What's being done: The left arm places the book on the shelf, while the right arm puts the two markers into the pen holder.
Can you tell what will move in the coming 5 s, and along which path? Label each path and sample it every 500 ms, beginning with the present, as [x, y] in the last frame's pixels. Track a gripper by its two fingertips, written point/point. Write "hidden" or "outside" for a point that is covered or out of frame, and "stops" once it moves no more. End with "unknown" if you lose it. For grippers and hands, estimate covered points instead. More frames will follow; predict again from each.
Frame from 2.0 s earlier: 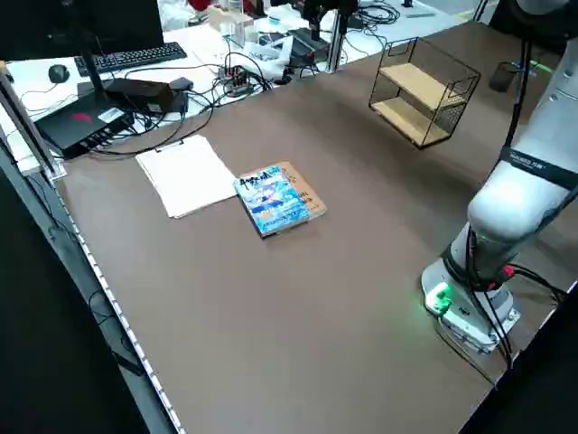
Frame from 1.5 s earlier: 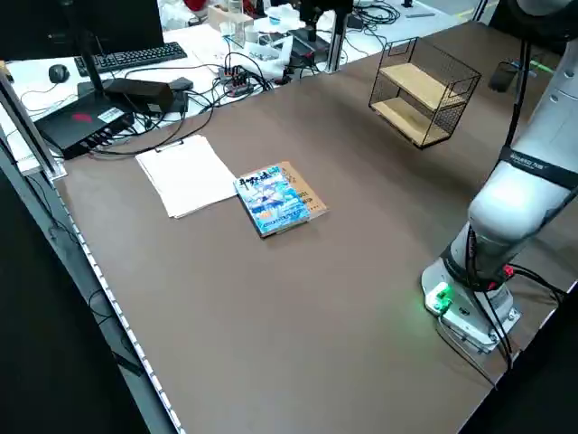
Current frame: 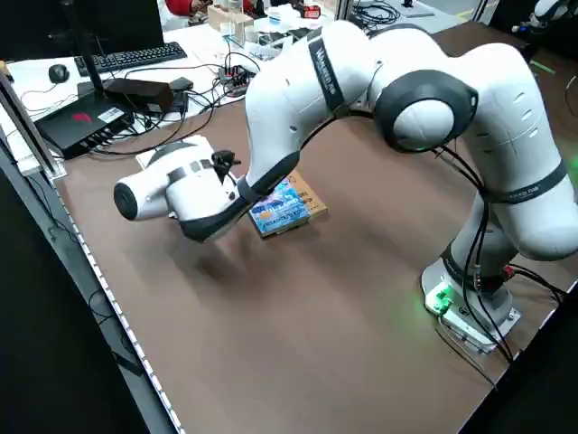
blue book: [272, 200] [272, 200] [272, 200] [273, 197] [274, 193] [292, 164] [312, 131] [328, 105] hidden hidden hidden
blue marker: [526, 70] [526, 70] [526, 70] [526, 52] [526, 33] [522, 32] [517, 36] [513, 38] hidden hidden hidden
left gripper: [256, 174]/[250, 203] [257, 180]/[252, 207] [259, 187]/[254, 211] [258, 190]/[255, 207] [258, 191]/[256, 202] [274, 163]/[273, 173] [292, 130]/[291, 140] [315, 100]/[314, 109] [357, 79]/[356, 88] [396, 59]/[395, 68] [408, 58]/[407, 67]
right gripper: [519, 60]/[529, 53] [519, 64]/[527, 59] [519, 69]/[525, 64] [520, 51]/[526, 47] [522, 29]/[527, 25] [519, 28]/[524, 25] [516, 31]/[520, 28] [513, 33]/[518, 30] [511, 36]/[518, 33] [511, 38]/[519, 35] [518, 29]/[527, 25]

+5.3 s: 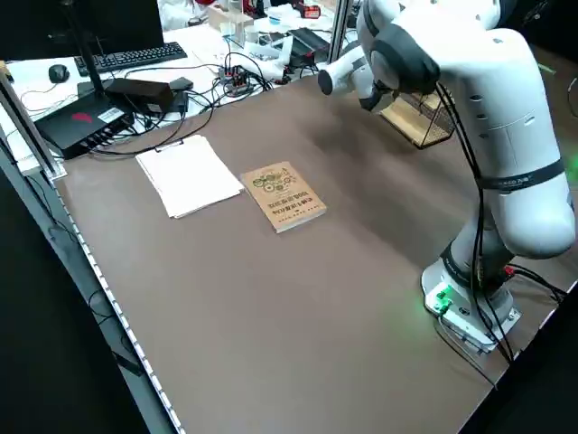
green marker: [543, 67] [543, 67] [543, 67] [543, 67] [543, 67] hidden hidden hidden hidden hidden [505, 72]
left gripper: [414, 58]/[413, 67] [415, 66]/[414, 75] [415, 69]/[412, 83] [414, 73]/[409, 92] [414, 77]/[406, 100] [394, 81]/[384, 105] [374, 84]/[361, 110] [354, 87]/[340, 111] [321, 71]/[340, 64] [321, 47]/[346, 41] [325, 29]/[352, 26]
right gripper: [521, 24]/[532, 20] [540, 33]/[550, 28] [538, 44]/[547, 38] [535, 54]/[542, 49] [532, 65]/[537, 61] outside outside outside outside outside [508, 42]/[519, 39]

